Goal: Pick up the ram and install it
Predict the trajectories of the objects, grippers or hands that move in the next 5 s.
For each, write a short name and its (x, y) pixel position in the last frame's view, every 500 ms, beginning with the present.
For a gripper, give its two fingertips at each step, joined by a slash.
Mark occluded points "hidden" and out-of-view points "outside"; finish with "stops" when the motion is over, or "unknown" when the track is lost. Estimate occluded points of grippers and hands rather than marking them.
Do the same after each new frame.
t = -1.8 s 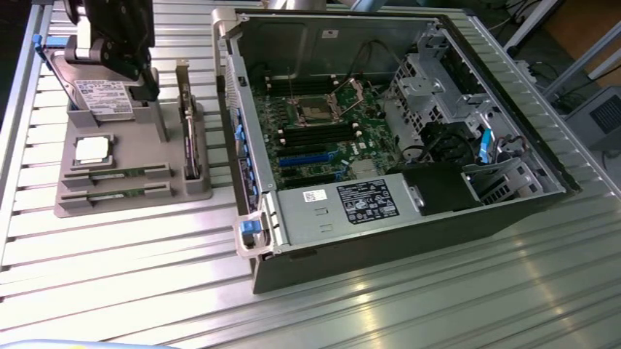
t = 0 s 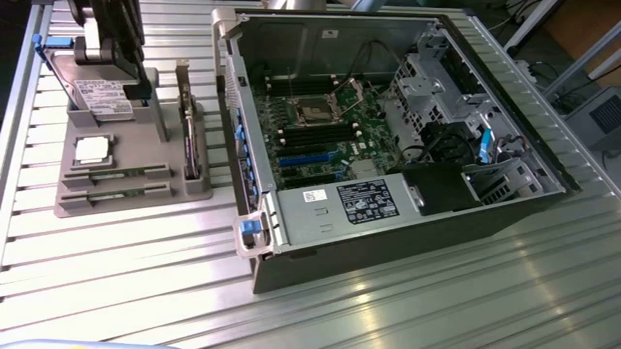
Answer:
gripper: (124, 135)/(124, 135) (118, 135)/(118, 135) (122, 128)/(122, 128) (123, 127)/(123, 127) (123, 127)/(123, 127) (124, 126)/(122, 128) (126, 122)/(119, 133) (122, 125)/(114, 136) (118, 130)/(111, 140) (117, 132)/(109, 143) (114, 135)/(107, 145)

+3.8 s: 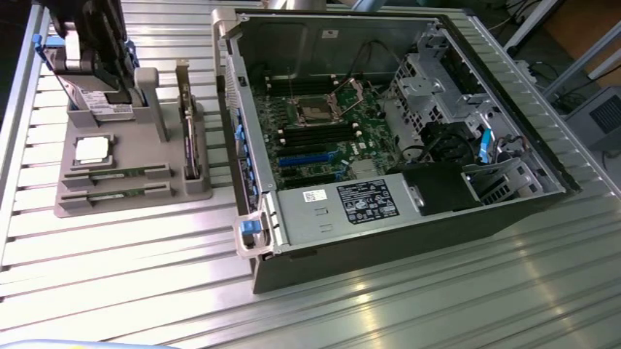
gripper: (119, 128)/(111, 138) (118, 131)/(110, 141) (115, 134)/(108, 144) (114, 136)/(106, 146) (113, 137)/(106, 148) (112, 139)/(105, 149) (112, 140)/(104, 150) (111, 141)/(104, 151) (110, 143)/(102, 153) stops

